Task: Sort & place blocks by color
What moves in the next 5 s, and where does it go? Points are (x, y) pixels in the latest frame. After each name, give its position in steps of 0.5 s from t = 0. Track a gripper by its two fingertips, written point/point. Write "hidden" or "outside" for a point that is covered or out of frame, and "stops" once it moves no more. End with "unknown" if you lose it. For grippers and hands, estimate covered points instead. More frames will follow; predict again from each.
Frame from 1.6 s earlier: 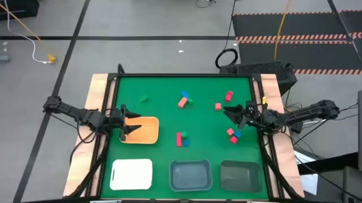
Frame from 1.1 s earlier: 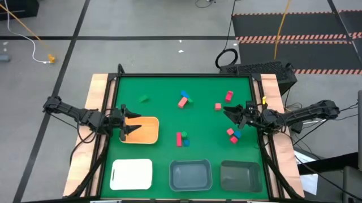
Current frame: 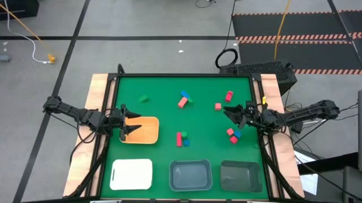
robot's left gripper: (142, 117)/(142, 126) (142, 117)/(142, 126) (142, 117)/(142, 126) (142, 117)/(142, 126) (141, 115)/(140, 124) (136, 107)/(134, 117) (144, 105)/(144, 115) (155, 104)/(158, 114) (161, 104)/(166, 111) (163, 107)/(168, 113) (166, 102)/(170, 108)

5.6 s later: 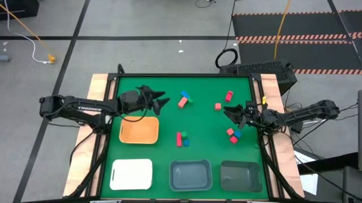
salmon red block: (183, 102) (183, 102) (183, 102) (183, 102) (183, 102) (183, 102) (183, 103) (180, 108) (165, 117) (146, 127) hidden
robot's left gripper: (166, 93)/(170, 99) (174, 99)/(179, 105) (178, 100)/(184, 106) (178, 99)/(185, 105) (179, 100)/(186, 108) (180, 101)/(186, 106) (180, 103)/(183, 106) (179, 104)/(182, 108) (161, 123)/(163, 127) (142, 128)/(145, 132) (140, 128)/(144, 132)

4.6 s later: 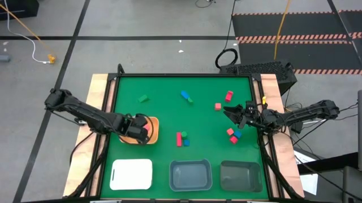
robot's left gripper: (141, 128)/(145, 132) (140, 128)/(145, 132) (145, 122)/(150, 127) (165, 122)/(168, 129) (178, 130)/(180, 138) (184, 128)/(186, 136) stops

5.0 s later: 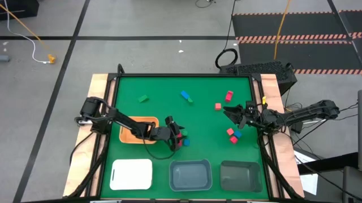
green block: (184, 134) (184, 132) (185, 130) (175, 143) (148, 157) (140, 165) (142, 168) (142, 165) stops
robot's left gripper: (184, 129)/(186, 137) (185, 128)/(186, 135) (186, 129)/(187, 133) (176, 142)/(176, 147) (149, 157)/(150, 161) (137, 165)/(138, 169) (137, 167)/(139, 172) (145, 160)/(147, 166) (161, 149)/(162, 156) (176, 145)/(175, 153) (185, 140)/(184, 151)

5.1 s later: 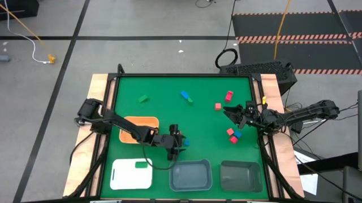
blue block: (187, 143) (187, 142) (187, 141) (187, 141) (187, 140) (188, 140) (193, 142) (190, 157) (185, 173) (185, 176) (185, 177)
robot's left gripper: (186, 138)/(185, 149) (186, 135)/(186, 145) (185, 135)/(185, 145) (185, 135)/(185, 143) (186, 137)/(186, 142) (186, 137)/(186, 142) (194, 137)/(194, 142) (189, 157)/(187, 163) (184, 170)/(183, 176) (185, 176)/(183, 183) (186, 173)/(184, 181)

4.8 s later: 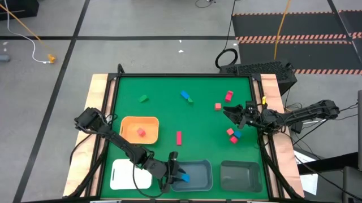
robot's left gripper: (185, 174)/(184, 181) (188, 169)/(187, 178) (183, 150)/(183, 157) (183, 129)/(185, 136) (175, 120)/(180, 125) (175, 127)/(183, 132) (178, 134)/(185, 139) (177, 138)/(185, 141) (177, 139)/(185, 141) (176, 139)/(181, 142) (178, 139)/(179, 141)

